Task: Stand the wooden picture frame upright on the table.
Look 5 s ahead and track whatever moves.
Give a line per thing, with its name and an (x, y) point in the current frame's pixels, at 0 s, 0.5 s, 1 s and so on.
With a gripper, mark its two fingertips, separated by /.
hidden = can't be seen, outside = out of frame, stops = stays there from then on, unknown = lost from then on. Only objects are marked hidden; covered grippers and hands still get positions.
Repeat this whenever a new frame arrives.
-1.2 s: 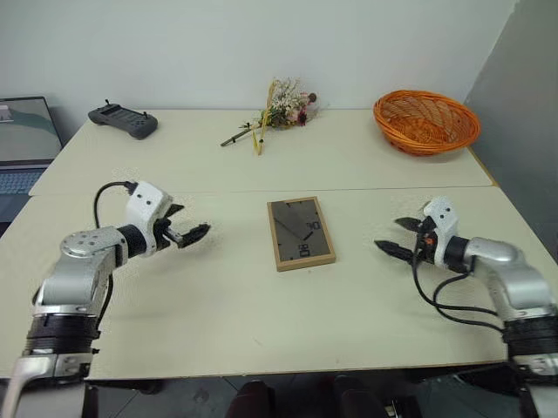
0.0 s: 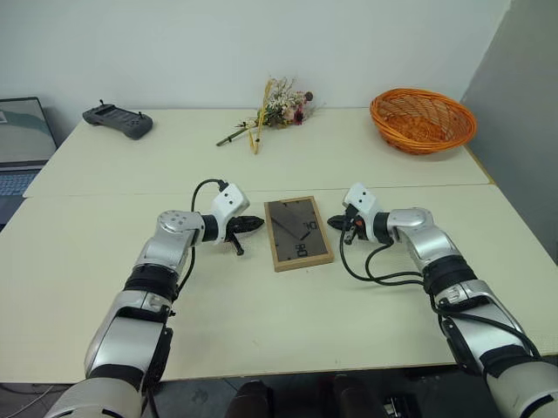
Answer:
wooden picture frame: (299, 233) (289, 243) (278, 254) (278, 254) (277, 253) (274, 247) (280, 239) (280, 230) (282, 223) (285, 220) (289, 219)
left gripper: (264, 221)/(260, 222) (249, 242)/(244, 243) (231, 260)/(225, 261) (235, 263)/(227, 264) (254, 262)/(247, 265) (265, 257)/(260, 261) (267, 243)/(262, 247) (263, 225)/(259, 230) (263, 213)/(259, 219) (265, 209)/(261, 214) (268, 208)/(264, 214)
right gripper: (327, 221)/(331, 223) (320, 239)/(324, 241) (316, 249)/(321, 250) (316, 231)/(321, 232) (313, 254)/(317, 255) (303, 249)/(307, 251) (311, 232)/(315, 230) (293, 208)/(305, 195) (281, 207)/(293, 199) (305, 204)/(309, 217) (323, 205)/(321, 235)

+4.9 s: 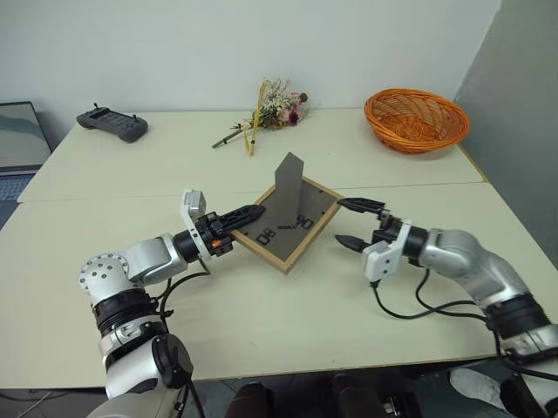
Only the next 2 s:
wooden picture frame: (287, 219) (288, 218) (286, 216) (292, 207) (287, 191)
left gripper: (265, 207)/(262, 213) (267, 210)/(263, 216) (266, 212)/(262, 218) (232, 195)/(222, 201) (245, 228)/(219, 213)
right gripper: (337, 201)/(335, 236) (318, 202)/(318, 226) (313, 198)/(314, 214) (313, 203)/(315, 212) (298, 212)/(304, 208)

